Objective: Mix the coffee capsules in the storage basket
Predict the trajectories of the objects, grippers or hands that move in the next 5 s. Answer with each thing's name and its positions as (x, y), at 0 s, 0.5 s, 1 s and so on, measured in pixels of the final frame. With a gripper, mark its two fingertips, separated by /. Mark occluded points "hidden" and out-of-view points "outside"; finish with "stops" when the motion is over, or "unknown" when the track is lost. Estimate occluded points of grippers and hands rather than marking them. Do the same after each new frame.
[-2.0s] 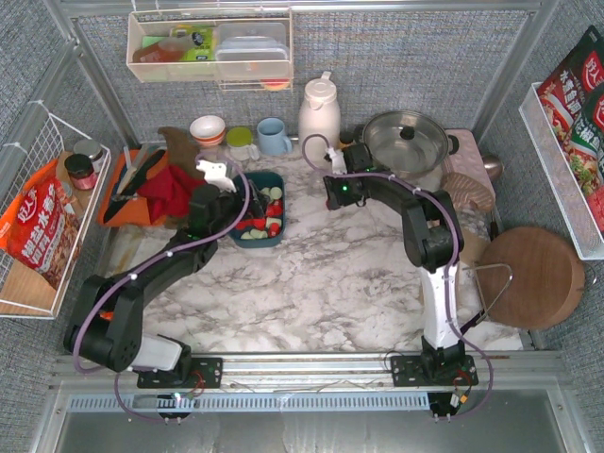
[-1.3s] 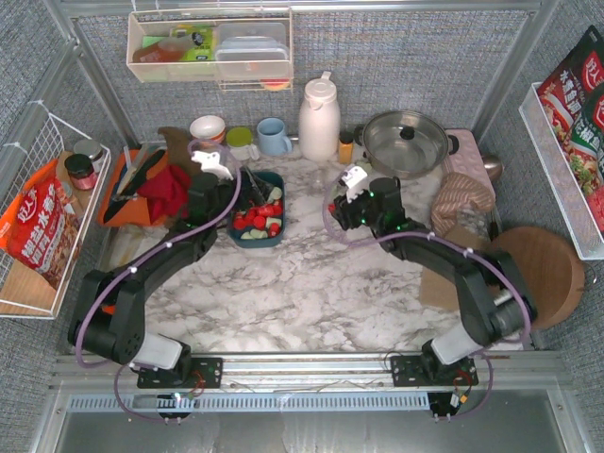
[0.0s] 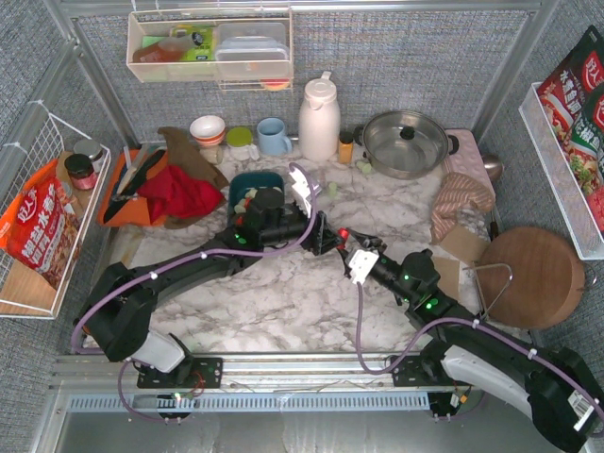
red coffee capsule: (343, 234) (343, 236) (336, 247) (336, 247) hidden hidden hidden hidden hidden (241, 210) hidden
robot's left gripper: (331, 226)/(345, 240) (337, 229)/(348, 241) (341, 232)/(346, 237) (341, 233)/(347, 238) (336, 228)/(342, 233) (283, 200)/(292, 202) (250, 195)/(259, 193) (237, 212)/(246, 210) (235, 179)/(244, 178) (227, 180)/(253, 175) (228, 204)/(257, 197)
robot's right gripper: (336, 244)/(345, 230) (334, 247)/(342, 233) (332, 247)/(339, 233) (331, 249)/(344, 227) (335, 245)/(357, 216) (372, 225)/(407, 210) (390, 225)/(426, 222) (391, 226)/(426, 224) (390, 228)/(425, 226) (376, 226)/(409, 222) (328, 192)/(350, 180)

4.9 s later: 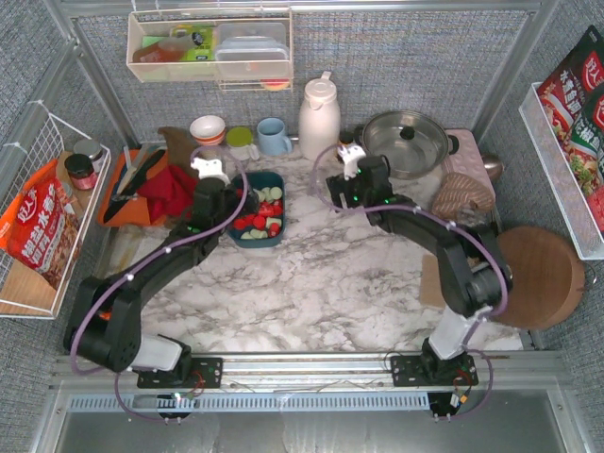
pale green coffee capsule: hidden hidden hidden hidden (331, 217) (326, 215) (324, 215) (325, 216) hidden (258, 233) (258, 233)
robot's left gripper: (228, 200)/(257, 194) (232, 208)/(260, 203) (233, 207)/(261, 204) (236, 209)/(264, 206) (266, 203)/(292, 204) (302, 213)/(325, 221) (319, 214)/(337, 223) (320, 215)/(332, 221) (256, 210)/(271, 209) (240, 229)/(262, 226) (235, 205)/(266, 200)
robot's right gripper: (332, 196)/(356, 185) (327, 193)/(336, 178) (328, 197)/(332, 187) (333, 199)/(336, 193) (327, 220)/(331, 212) (322, 217)/(326, 209) (321, 224)/(325, 215) (320, 231)/(332, 206) (329, 242)/(346, 210) (331, 245)/(348, 214) (349, 180)/(379, 171)

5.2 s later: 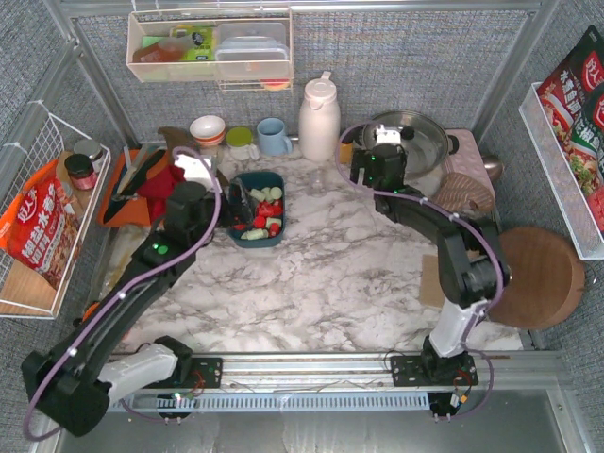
pale green coffee capsule: hidden hidden hidden hidden (361, 168) hidden hidden (356, 170) (357, 171) (357, 172) (359, 198)
steel pot with glass lid: (406, 143) (406, 143) (413, 143) stops
robot's left gripper: (224, 202)/(256, 200) (216, 222)/(249, 225) stops
robot's right gripper: (357, 168)/(387, 168) (354, 165)/(381, 171) (343, 142)/(370, 146) (349, 150)/(375, 156) (341, 159)/(366, 162) (342, 160)/(370, 159) (361, 163)/(378, 164) (355, 157)/(370, 161) (357, 161)/(369, 164) (357, 166)/(365, 168) (350, 175)/(359, 173)

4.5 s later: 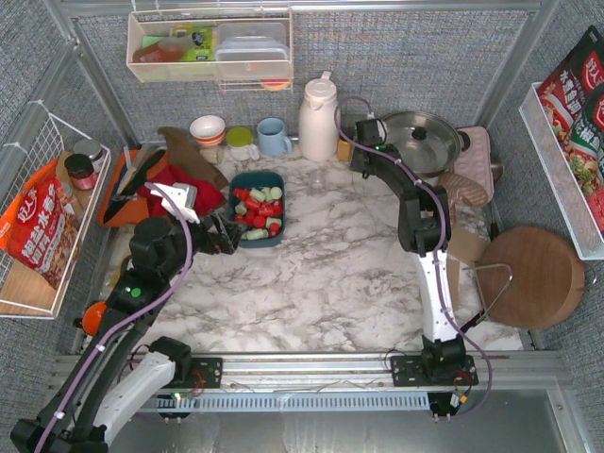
pale green coffee capsule: (357, 173) (359, 199) (361, 226) (362, 247) hidden hidden hidden hidden (326, 233) (320, 236) (319, 235)
robot's left gripper: (216, 219)/(245, 223) (217, 220)/(246, 224) (216, 218)/(245, 220) (210, 216)/(240, 217) (209, 216)/(239, 218) (209, 216)/(239, 219) (211, 217)/(241, 220) (222, 215)/(251, 215) (265, 227)/(289, 231) (308, 234)/(321, 243) (314, 236)/(322, 242)
robot's right gripper: (357, 167)/(365, 168) (350, 178)/(359, 176) (350, 240)/(358, 232) (349, 240)/(376, 225) (351, 238)/(379, 249) (345, 239)/(370, 248) (351, 240)/(364, 244) (329, 228)/(342, 223) (315, 243)/(323, 230) (311, 245)/(318, 230) (310, 248)/(318, 233)

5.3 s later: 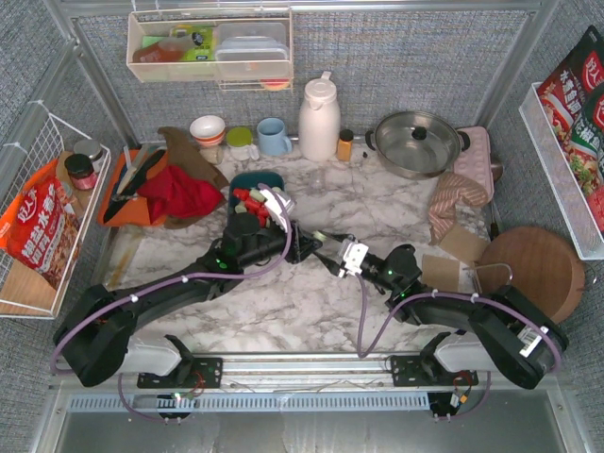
pale green coffee capsule: (319, 236) (317, 232) hidden hidden hidden (238, 211) stops
robot's left gripper: (315, 237)/(323, 243) (312, 233)/(319, 237) (253, 201)/(262, 201) (226, 208)/(255, 200) (204, 224)/(232, 212) (177, 224)/(208, 210) (162, 244)/(194, 235) (141, 237)/(173, 225) (146, 234)/(177, 222) stops
robot's right gripper: (310, 247)/(317, 232) (307, 247)/(321, 222) (341, 231)/(371, 210) (421, 252)/(454, 260) (421, 245)/(454, 253) (405, 243)/(435, 248) (394, 224)/(424, 224) stops

